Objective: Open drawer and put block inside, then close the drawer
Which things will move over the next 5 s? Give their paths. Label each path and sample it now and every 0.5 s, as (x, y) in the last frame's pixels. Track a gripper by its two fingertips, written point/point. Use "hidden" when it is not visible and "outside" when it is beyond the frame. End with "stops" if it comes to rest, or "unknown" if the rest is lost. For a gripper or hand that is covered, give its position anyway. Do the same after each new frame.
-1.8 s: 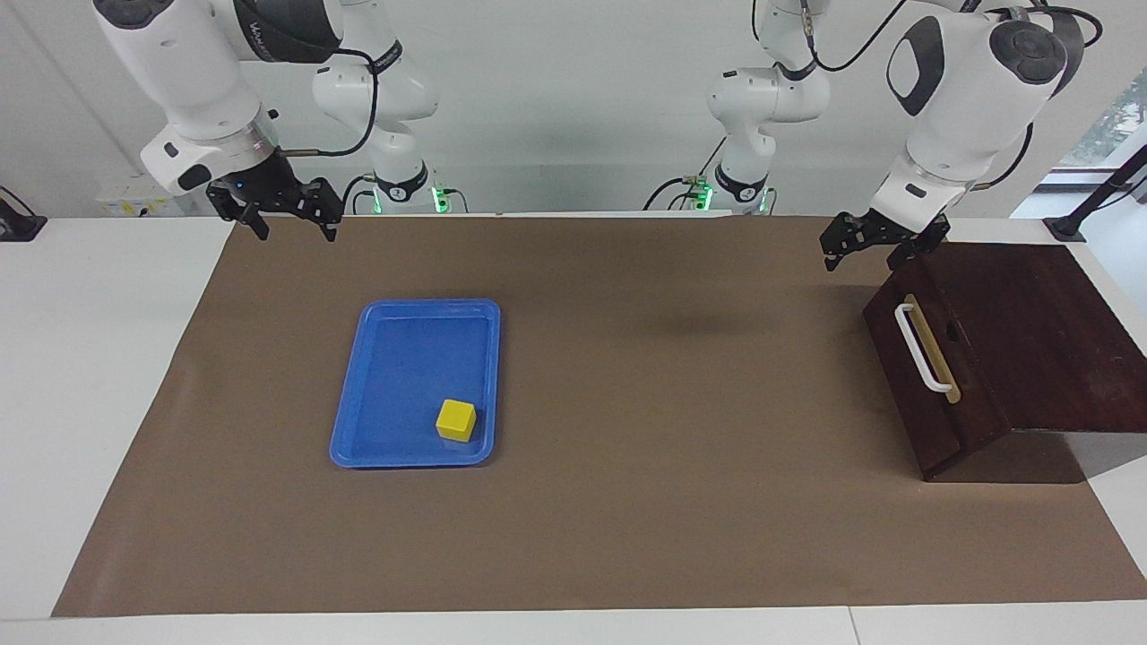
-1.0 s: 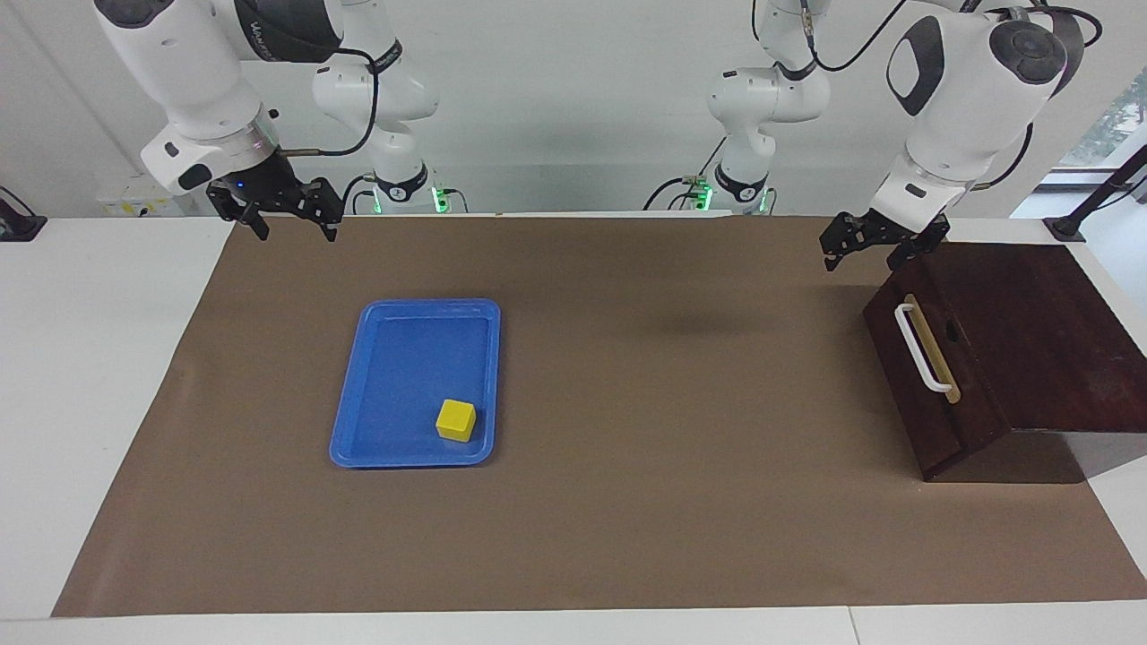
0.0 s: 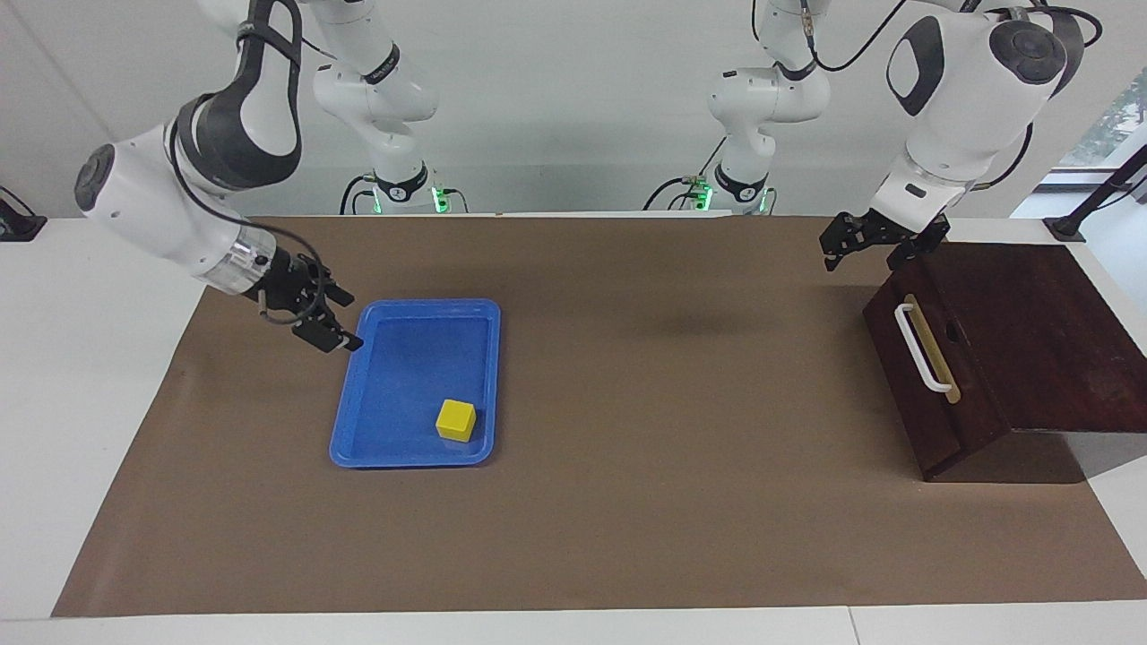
yellow block: (455, 419) (455, 419) (455, 419) (455, 419) (455, 419) (455, 419) (456, 419) (458, 418) (467, 403) (486, 358) (505, 312)
robot's left gripper: (832, 266)/(890, 265) (832, 266)/(890, 265) (832, 266)/(890, 265) (832, 266)/(890, 265) (832, 266)/(890, 265) (832, 266)/(890, 265) (832, 266)/(890, 265) (832, 266)/(890, 265) (831, 266)/(889, 265) (824, 271)/(883, 271) (858, 338)/(918, 324)
robot's right gripper: (368, 323)/(366, 368) (408, 363)/(395, 411) (444, 382)/(429, 429) (447, 383)/(435, 428) (447, 385)/(434, 430) (456, 387)/(444, 431) (456, 387)/(444, 431) (455, 402)/(447, 428) (463, 395)/(455, 422) (470, 340)/(468, 370) (495, 298)/(498, 327)

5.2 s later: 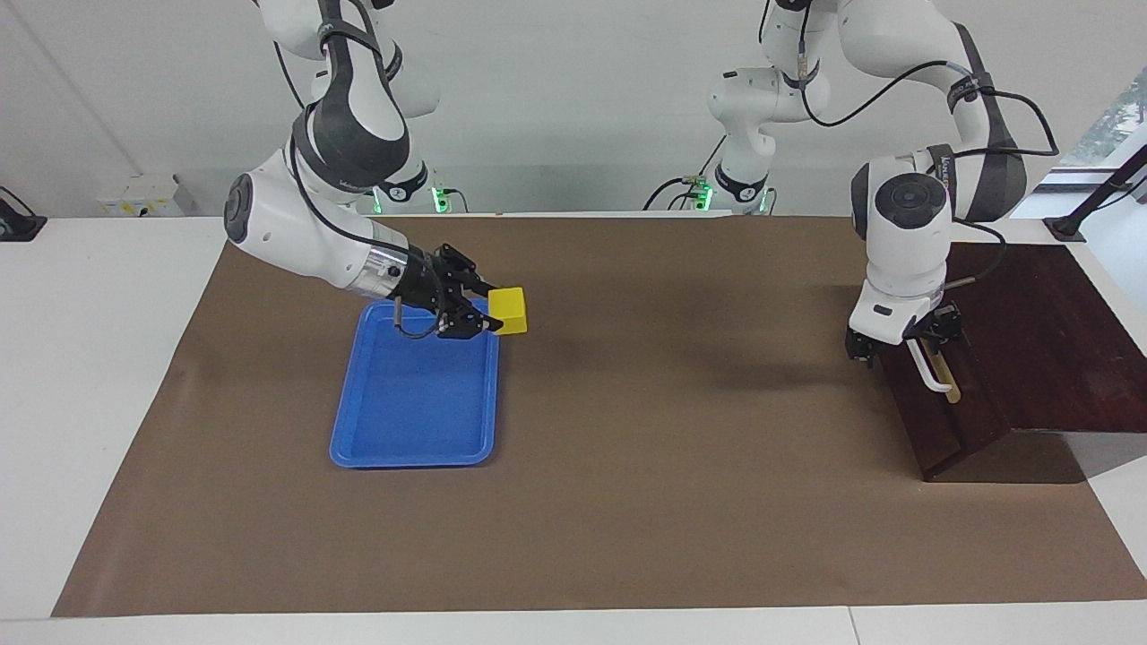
yellow block: (507, 310) (508, 308) (513, 312) (511, 315) (511, 315) (516, 315) (557, 308) (599, 301) (616, 302) (581, 324) (546, 345)
wooden drawer with white handle: (991, 355) (990, 355) (974, 355) (934, 355) (905, 355) stops
robot's left gripper: (871, 363)/(930, 349) (878, 371)/(935, 358) (857, 376)/(914, 366) (798, 376)/(854, 373) (783, 372)/(840, 370) (765, 328)/(825, 320) (697, 320)/(737, 290) stops
robot's right gripper: (496, 296)/(499, 325) (496, 293)/(500, 322) (500, 294)/(505, 323) (500, 302)/(504, 330) (500, 302)/(504, 330) (508, 302)/(512, 330) (590, 293)/(594, 319) (609, 286)/(614, 312) (619, 282)/(624, 308) (614, 286)/(619, 312) (537, 333)/(534, 361)

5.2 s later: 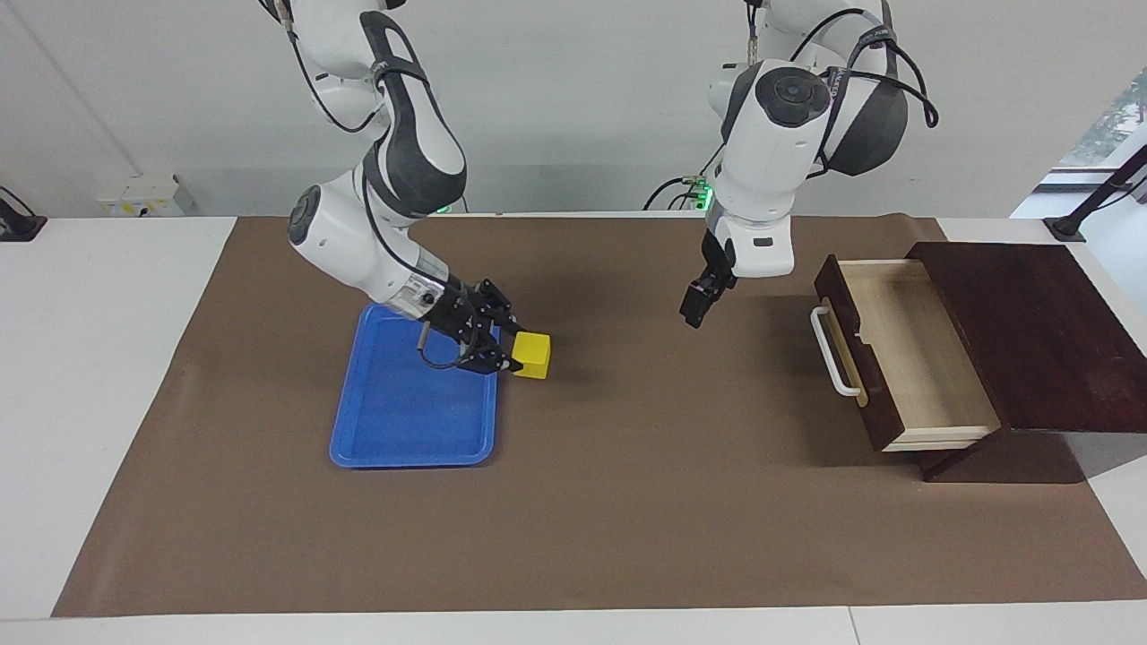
yellow block: (530, 355) (507, 361) (490, 365) (520, 354) (599, 322) (613, 314) (625, 306) (625, 306) (625, 306) (626, 307) (636, 310)
robot's left gripper: (695, 324)/(726, 288) (676, 327)/(711, 293) (674, 329)/(710, 296) (686, 341)/(687, 294) (681, 342)/(673, 294) (673, 345)/(663, 297) (654, 336)/(645, 290) (645, 328)/(637, 283) (643, 323)/(638, 298) (643, 323)/(639, 298) (652, 327)/(647, 301)
robot's right gripper: (510, 343)/(505, 372) (491, 348)/(486, 377) (483, 348)/(479, 377) (491, 345)/(487, 373) (587, 309)/(590, 335) (609, 297)/(612, 323) (615, 293)/(618, 319) (615, 293)/(618, 319) (615, 293)/(618, 319) (615, 292)/(619, 319) (610, 281)/(612, 327)

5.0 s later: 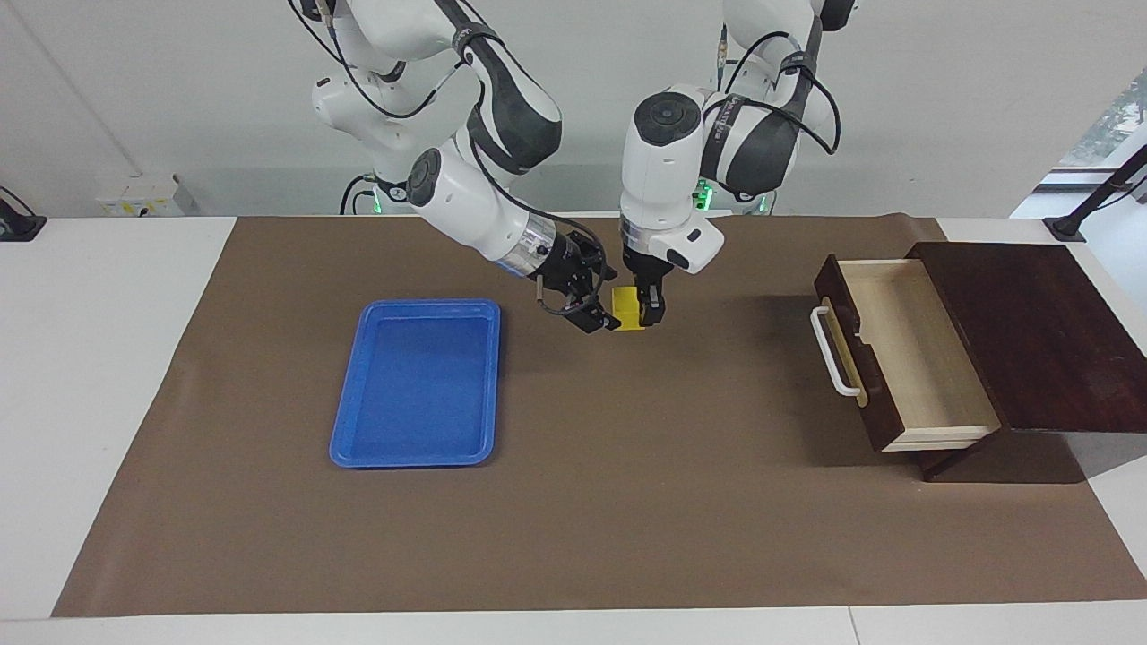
yellow block: (627, 308) (746, 334) (893, 333) (918, 345) (893, 356) stops
robot's left gripper: (649, 326)/(644, 300) (766, 351)/(757, 323) (918, 350)/(907, 321) (930, 365)/(919, 337) (913, 373)/(899, 346) (910, 370)/(891, 334) (876, 347)/(857, 299) (807, 352)/(802, 306) (856, 364)/(847, 318) (871, 372)/(860, 327) (863, 373)/(854, 327)
robot's right gripper: (612, 280)/(614, 326) (516, 303)/(517, 351) (379, 313)/(416, 339) (280, 278)/(340, 281) (261, 227)/(325, 224) (247, 228)/(312, 226) (252, 224)/(317, 221) (253, 226)/(318, 223) stops

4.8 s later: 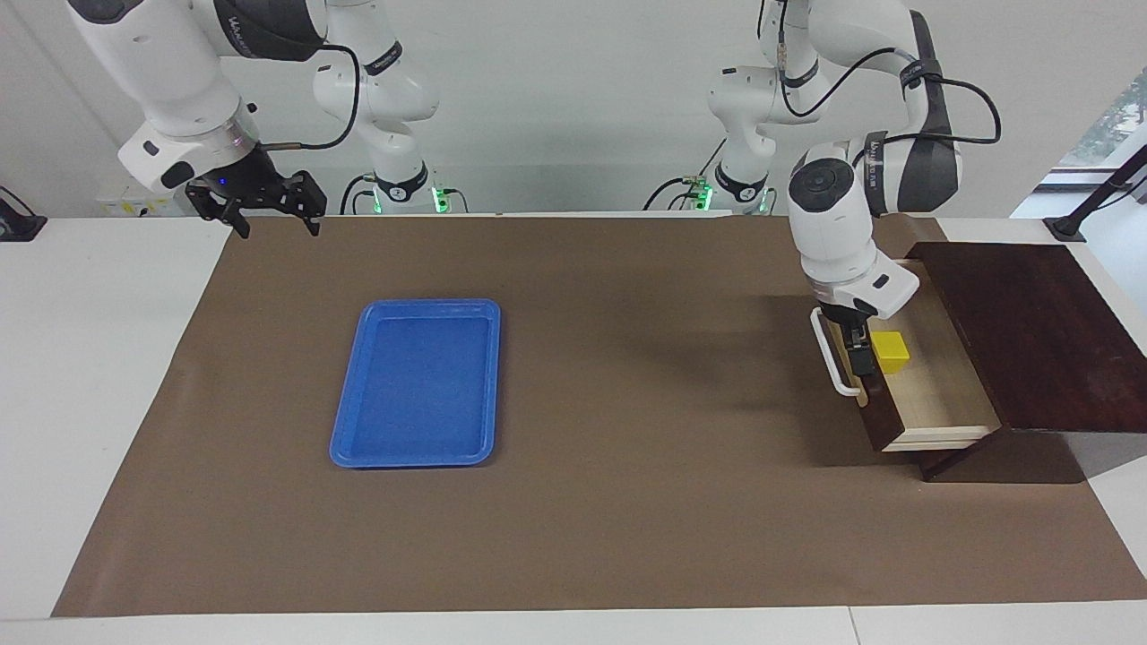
yellow block: (887, 351) (887, 351) (895, 350) (913, 348) hidden hidden hidden hidden hidden hidden hidden
wooden drawer with white handle: (905, 355) (905, 355) (912, 354) (929, 353) (986, 355) stops
robot's left gripper: (868, 373)/(858, 328) (847, 372)/(841, 327) (851, 368)/(844, 323) (889, 367)/(883, 321) (932, 366)/(927, 320) (936, 367)/(934, 321) (836, 345)/(849, 302) (822, 284)/(868, 257) (923, 276)/(978, 260) (870, 270)/(924, 259) (854, 255)/(910, 249)

